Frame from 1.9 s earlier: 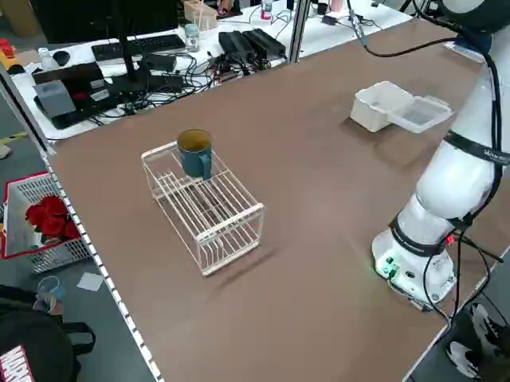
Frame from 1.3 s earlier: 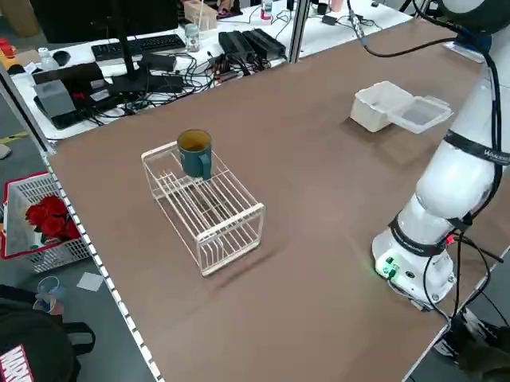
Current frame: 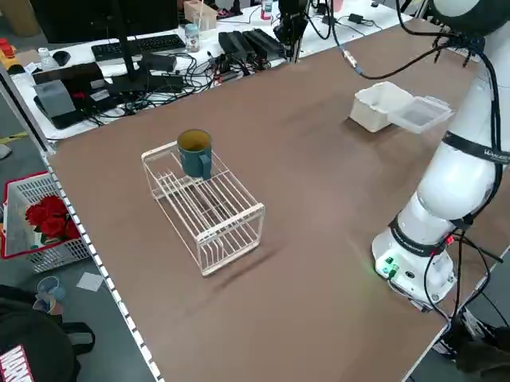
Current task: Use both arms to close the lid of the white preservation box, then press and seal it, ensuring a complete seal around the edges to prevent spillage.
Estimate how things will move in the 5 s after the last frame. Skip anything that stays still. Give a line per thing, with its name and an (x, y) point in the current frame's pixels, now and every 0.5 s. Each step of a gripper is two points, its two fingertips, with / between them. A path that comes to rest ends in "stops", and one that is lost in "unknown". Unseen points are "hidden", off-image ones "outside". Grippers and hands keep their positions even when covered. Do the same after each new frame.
translucent white box lid: (420, 114) (420, 114) (420, 114) (420, 114) (420, 115) (419, 115) (419, 114) (419, 113) (418, 102) (418, 91) (412, 86)
left gripper: (288, 60)/(291, 60) (290, 64)/(294, 64) (293, 67)/(297, 67) (295, 68)/(299, 68) (297, 66)/(301, 66) (299, 65)/(303, 65) (300, 64)/(304, 64) (302, 63)/(306, 63) (302, 64)/(306, 64) stops
right gripper: (435, 63)/(464, 67) (434, 84)/(460, 88) (432, 105)/(457, 108) (431, 118)/(453, 121) (432, 119)/(448, 122) (433, 121)/(443, 123) (434, 119)/(440, 121) (435, 115)/(439, 117) (431, 94)/(435, 96) (427, 73)/(431, 74) (415, 65)/(421, 67)

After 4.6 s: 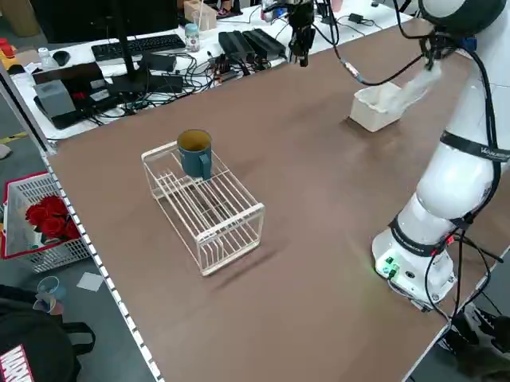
translucent white box lid: (418, 89) (411, 85) (404, 81) (394, 82) (388, 86) (387, 88) stops
left gripper: (302, 66)/(306, 66) (302, 68)/(306, 68) (301, 70)/(305, 70) (300, 72)/(304, 72) (308, 78)/(312, 78) (323, 86)/(327, 86) (338, 95)/(341, 95) (347, 99)/(350, 99) (354, 102)/(357, 102) (358, 104)/(361, 104) (358, 105)/(362, 105)
right gripper: (426, 68)/(430, 70) (412, 64)/(419, 67) (398, 59)/(407, 63) (390, 54)/(400, 59) (387, 58)/(395, 62) (384, 68)/(390, 71) (381, 78)/(385, 80) (381, 82)/(387, 83) (381, 83)/(390, 85) stops

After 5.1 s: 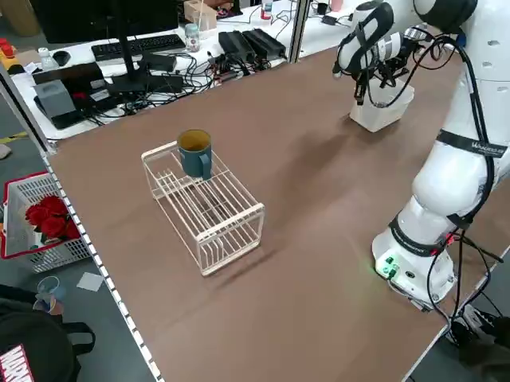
left gripper: (359, 105)/(362, 105) (360, 106)/(363, 106) (360, 106)/(363, 106) (360, 107)/(363, 107) (360, 108)/(363, 108) (360, 108)/(363, 108) (360, 107)/(363, 107) (358, 105)/(361, 105) (356, 104)/(360, 104) (361, 96)/(364, 96) (373, 81)/(377, 81)
right gripper: (381, 87)/(394, 87) (381, 87)/(394, 88) (381, 88)/(395, 89) (380, 88)/(395, 90) (380, 88)/(396, 92) (380, 88)/(396, 92) (380, 87)/(396, 92) (380, 87)/(394, 89) (380, 86)/(392, 87) (383, 80)/(395, 78) (392, 67)/(405, 62)

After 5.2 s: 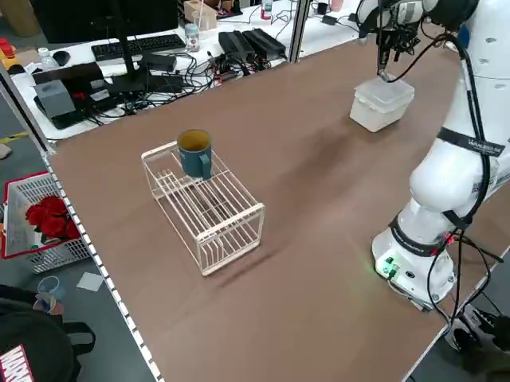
left gripper: (379, 75)/(382, 75) (394, 76)/(397, 76) (393, 80)/(396, 80) (393, 81)/(396, 81) (393, 81)/(396, 81) (393, 81)/(396, 81) (393, 81)/(396, 81) (393, 81)/(396, 81) (393, 81)/(396, 81) (391, 81)/(395, 81) (384, 79)/(387, 79)
right gripper: (395, 61)/(410, 55) (402, 67)/(411, 62) (403, 74)/(411, 69) (404, 78)/(412, 73) (404, 81)/(413, 76) (404, 82)/(413, 78) (405, 82)/(413, 80) (405, 83)/(414, 81) (405, 83)/(414, 82) (405, 81)/(413, 80) (405, 74)/(413, 70)

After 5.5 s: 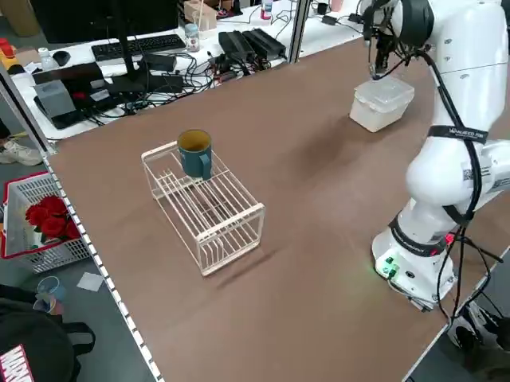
left gripper: (376, 76)/(379, 76) (374, 82)/(378, 82) (373, 88)/(376, 88) (371, 92)/(374, 92) (369, 91)/(372, 91) stops

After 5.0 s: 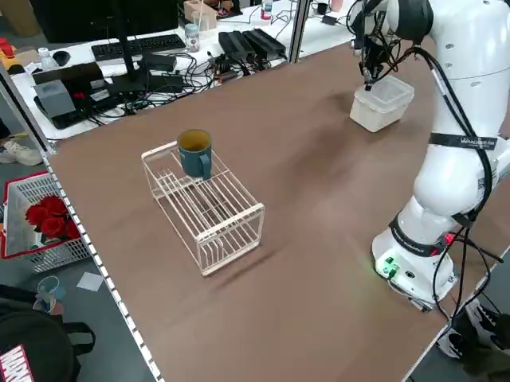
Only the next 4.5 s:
left gripper: (367, 90)/(370, 90) (367, 90)/(370, 90) (367, 90)/(370, 90) (367, 90)/(370, 90) (366, 89)/(369, 89) (362, 85)/(365, 85) (358, 81)/(361, 81) (348, 70)/(351, 70) (329, 50)/(333, 50) (310, 29)/(314, 29)

